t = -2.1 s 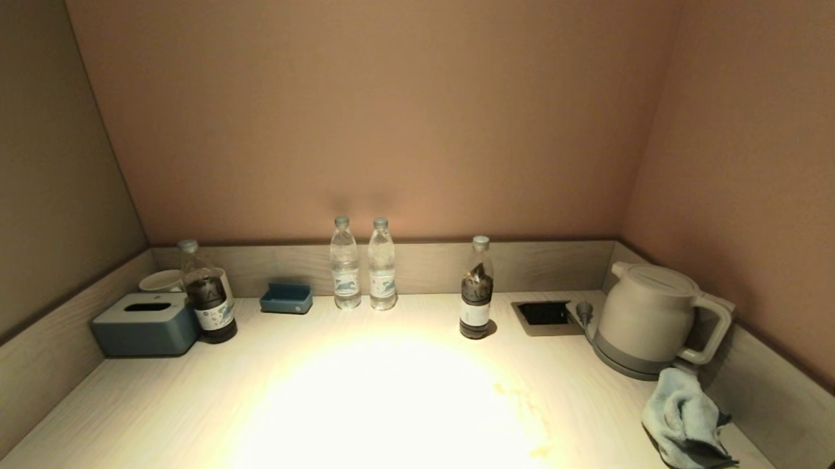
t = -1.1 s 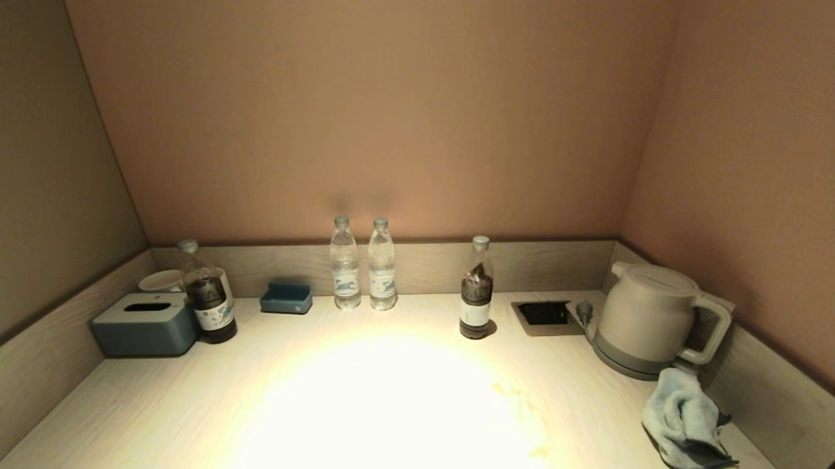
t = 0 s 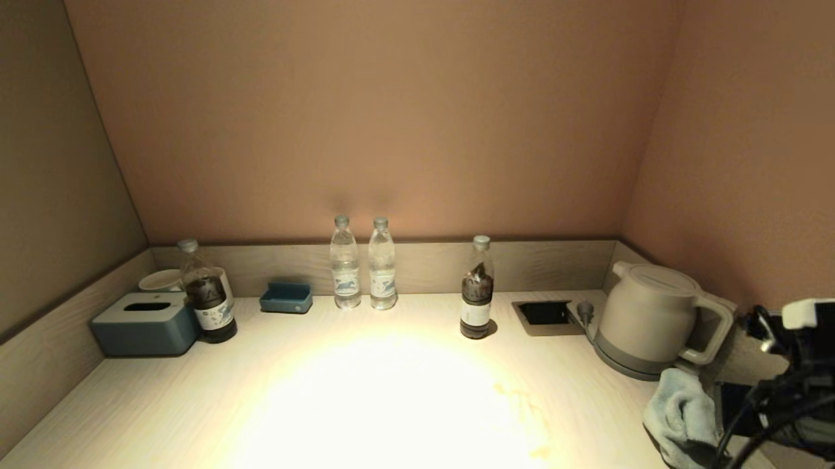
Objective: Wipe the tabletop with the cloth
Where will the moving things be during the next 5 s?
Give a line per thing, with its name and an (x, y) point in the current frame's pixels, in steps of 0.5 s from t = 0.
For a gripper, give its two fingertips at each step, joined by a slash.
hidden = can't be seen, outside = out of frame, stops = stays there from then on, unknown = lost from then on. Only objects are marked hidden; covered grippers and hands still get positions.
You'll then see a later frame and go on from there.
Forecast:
light blue cloth: (686, 421) (686, 421) (686, 421) (686, 421) (686, 420) (677, 414) (642, 396) (605, 397) (586, 409) (576, 417) (573, 421)
robot's right gripper: (724, 398)/(725, 398) (712, 374)/(712, 374) (680, 381)/(723, 387) (657, 384)/(717, 391) (657, 395)/(697, 401) (679, 394)/(680, 394) (643, 369)/(644, 369) (608, 373)/(609, 373) (590, 383)/(591, 383) (578, 396)/(579, 396) (576, 409)/(577, 409)

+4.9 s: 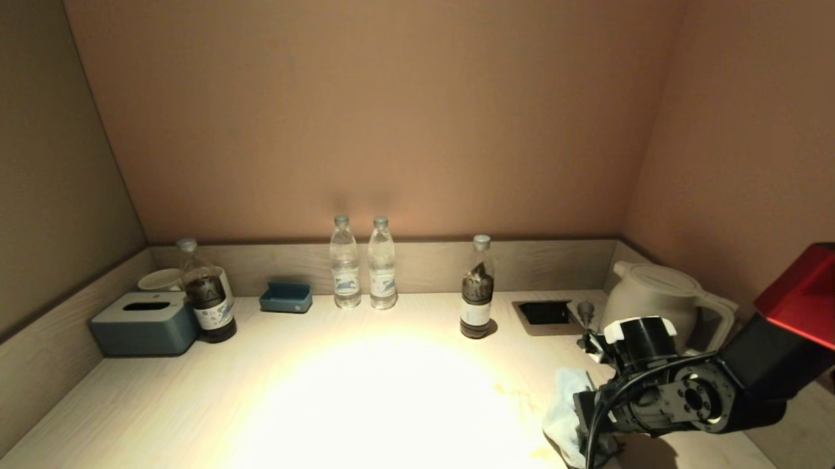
light blue cloth: (575, 421) (557, 425) (539, 430) (517, 436) (482, 447) (447, 457) (409, 463) (371, 464) (361, 468) (381, 461) (422, 432)
robot's right gripper: (577, 407)/(578, 407) (561, 419)/(562, 419) (537, 431)/(537, 431) (509, 437)/(510, 436) (468, 429)/(469, 429) (433, 426)/(434, 425) (394, 422)/(395, 421) (362, 422)/(362, 421) (354, 437)/(355, 437) (378, 423)/(379, 422) (418, 406)/(419, 405)

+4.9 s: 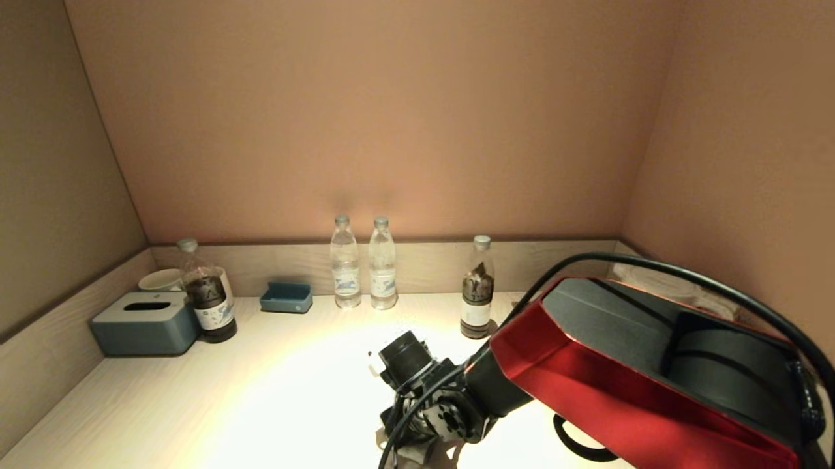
light blue cloth: (416, 435) (461, 409) (495, 392) (520, 391) (538, 418) (506, 452) (440, 467) (387, 468) (338, 468) (333, 468) (374, 463)
robot's right gripper: (412, 408)/(412, 407) (454, 387)/(454, 386) (485, 371)/(485, 371) (509, 372)/(509, 371) (526, 397)/(526, 397) (498, 433)/(499, 432) (433, 450)/(434, 450) (368, 422)/(369, 421) (333, 435)/(334, 434) (320, 464)/(321, 463) (384, 440)/(384, 439)

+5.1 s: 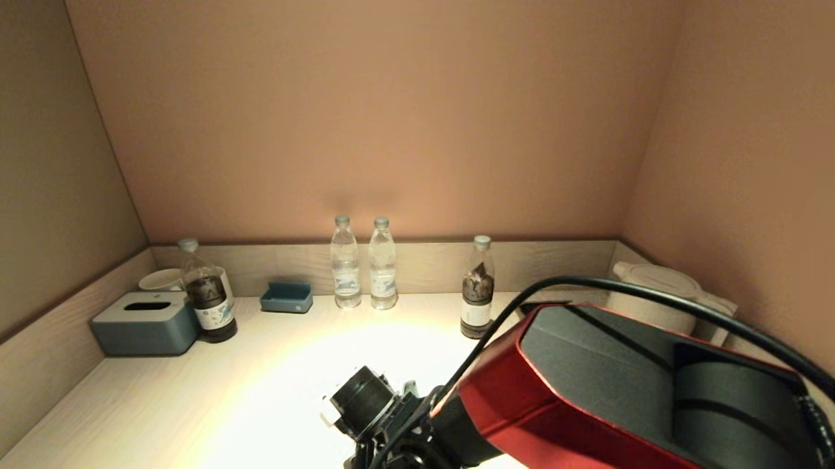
light blue cloth: (380, 462) (456, 457) (514, 444) (540, 425) (547, 401) (539, 387) (493, 399) (437, 420) (386, 448) (338, 468) (300, 468)
robot's right gripper: (393, 438)/(394, 437) (462, 435)/(463, 435) (522, 437)/(523, 436) (546, 404)/(547, 404) (545, 374)/(546, 374) (519, 372)/(519, 371) (480, 378)/(481, 377) (418, 394)/(419, 394) (366, 428)/(367, 428) (332, 455)/(333, 454) outside

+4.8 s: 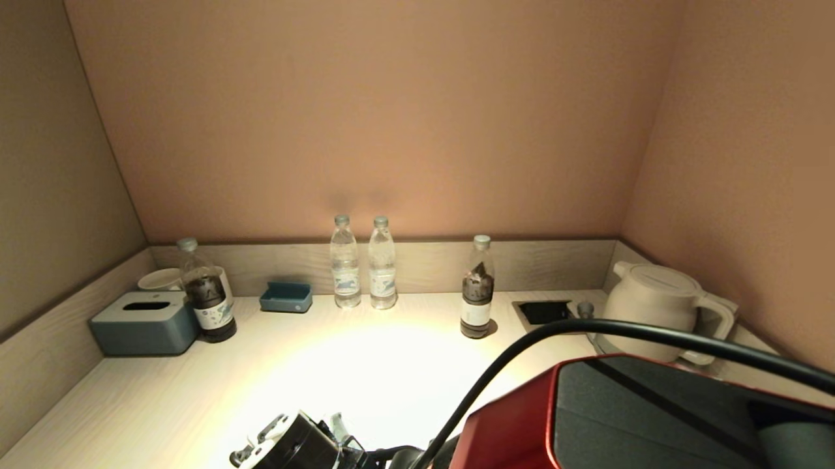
light blue cloth: (317, 468) (273, 468) (172, 468) (272, 448) (356, 431) (334, 441) (303, 452) (272, 464) (224, 467) (235, 449) (301, 413)
robot's right gripper: outside outside outside (325, 375)/(327, 374) (348, 376)/(349, 375) (331, 418)/(332, 417) (293, 463)/(294, 462) outside outside outside (329, 380)/(330, 380)

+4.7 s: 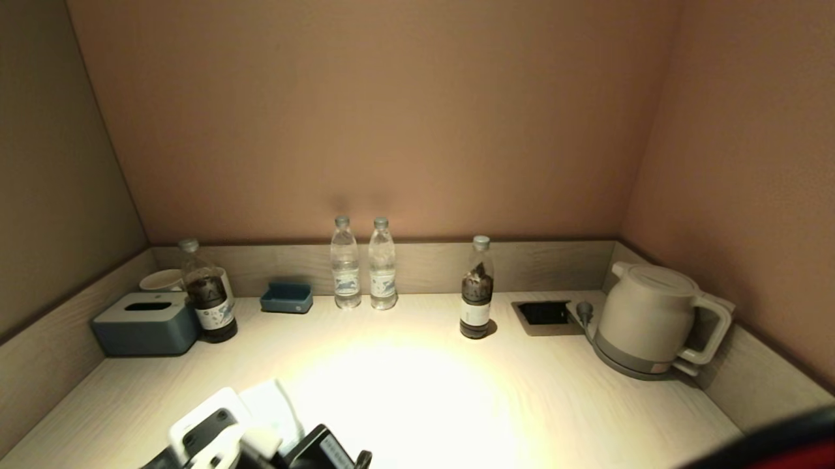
light blue cloth: (262, 435) (335, 393) (394, 360) (366, 387) (337, 413) (313, 437) (306, 450) (300, 464) (305, 458) (341, 414) (412, 373)
robot's right gripper: (261, 449)/(263, 448) (354, 357)/(355, 356) (399, 312)/(400, 312) (389, 309)/(390, 309) (345, 349)/(346, 348) (301, 412)/(301, 411) (269, 466)/(270, 464) outside outside (302, 392)/(303, 391) (414, 314)/(415, 314)

